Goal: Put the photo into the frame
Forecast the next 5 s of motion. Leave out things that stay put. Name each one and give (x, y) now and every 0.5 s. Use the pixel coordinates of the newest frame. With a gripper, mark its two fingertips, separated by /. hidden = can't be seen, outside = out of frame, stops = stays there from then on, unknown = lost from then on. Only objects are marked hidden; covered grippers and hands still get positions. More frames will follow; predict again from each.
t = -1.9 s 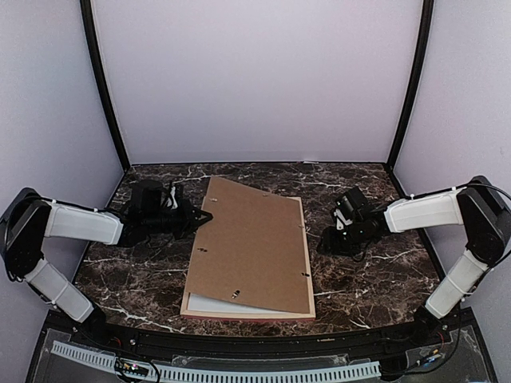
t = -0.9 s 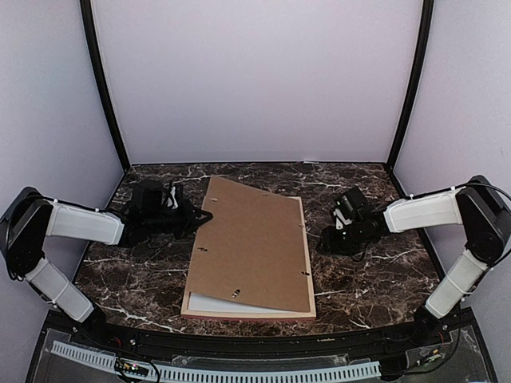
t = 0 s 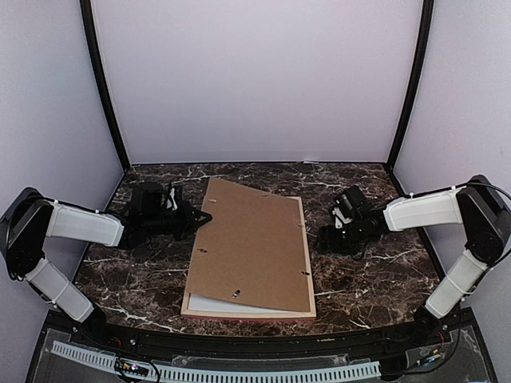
robot's left gripper: (209, 218)/(209, 218) (209, 218)/(209, 218) (209, 218)/(209, 218) (208, 219)/(209, 218) (208, 219)/(208, 219) (207, 220)/(208, 219) (206, 221)/(207, 220) (204, 222)/(205, 222) (203, 222)/(204, 221) (201, 222)/(202, 222) (201, 225)/(201, 225)
robot's right gripper: (315, 247)/(335, 250) (311, 248)/(333, 251) (304, 248)/(325, 248) (306, 248)/(327, 248) (305, 249)/(326, 248) (304, 248)/(325, 248) (303, 248)/(324, 248) (302, 248)/(323, 248) stops

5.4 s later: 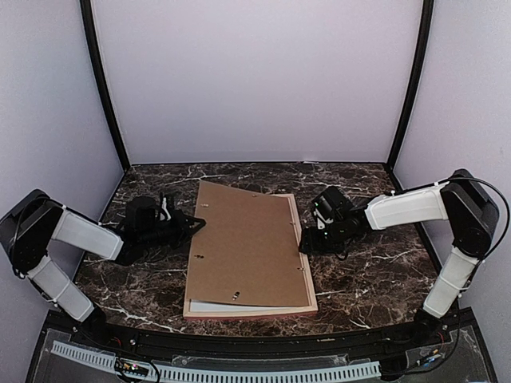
brown backing board: (246, 247) (249, 251) (250, 253) stops
robot's left gripper: (203, 224)/(204, 223) (205, 234)/(207, 231) (203, 242)/(207, 238) stops
robot's right gripper: (299, 249)/(320, 250) (300, 250)/(319, 250) (297, 240)/(318, 240) (282, 219)/(302, 216) (278, 223)/(297, 219) (282, 226)/(301, 223) (295, 246)/(315, 242) (291, 264)/(310, 258) (287, 272)/(305, 265) (287, 273)/(306, 268) (287, 271)/(307, 269)

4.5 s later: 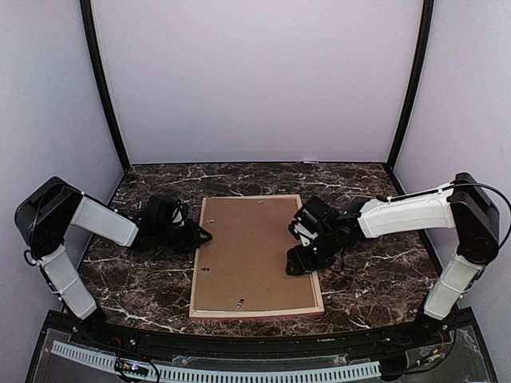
robot's left gripper: (206, 241)/(211, 238) (207, 241)/(211, 238) (206, 242)/(210, 239) (206, 243)/(209, 240) (208, 242)/(213, 238) (210, 241)/(218, 236) (210, 242)/(221, 235) (211, 242)/(222, 236) (210, 242)/(222, 236) (204, 245)/(217, 239) (201, 245)/(215, 241)
robot's right gripper: (287, 273)/(306, 268) (287, 271)/(307, 269) (287, 271)/(308, 271) (288, 276)/(310, 278) (295, 253)/(317, 254) (299, 252)/(321, 252) (296, 249)/(318, 249) (262, 245)/(282, 244) (259, 253)/(278, 252) stops

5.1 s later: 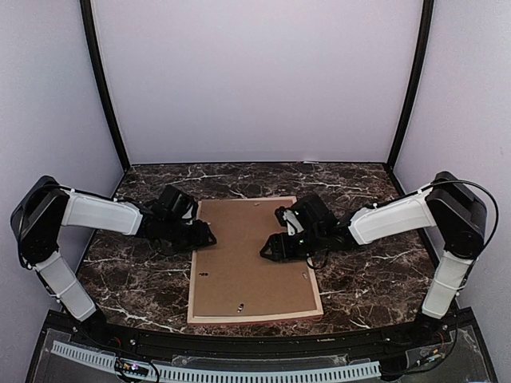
brown backing board: (251, 258) (251, 259) (251, 259) (251, 259) (255, 259) (265, 266) stops
light wooden picture frame: (251, 259) (251, 259) (251, 259) (251, 259) (255, 259) (265, 267) stops
robot's left gripper: (200, 245)/(214, 241) (195, 243)/(211, 239) (184, 233)/(204, 229) (187, 239)/(206, 236) (196, 245)/(214, 242) (202, 248)/(221, 246) (210, 235)/(230, 235) (207, 235)/(225, 237) (210, 235)/(224, 235) (206, 231)/(225, 231) (207, 236)/(227, 238)
robot's right gripper: (262, 255)/(280, 254) (264, 256)/(282, 255) (268, 257)/(287, 256) (297, 243)/(318, 242) (300, 251)/(315, 250) (319, 259)/(324, 259) stops

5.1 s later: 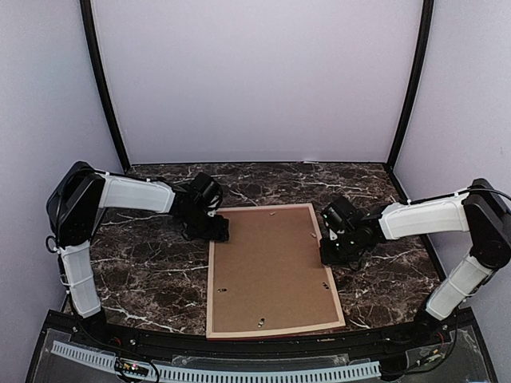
robot's left gripper: (207, 236)/(227, 238) (210, 234)/(224, 235) (212, 234)/(221, 234) (212, 234)/(219, 234) (212, 236)/(219, 235) (210, 239)/(220, 239) (203, 237)/(224, 237) (205, 264)/(228, 270) (200, 282)/(224, 292) (204, 284)/(222, 292) (204, 283)/(219, 287)

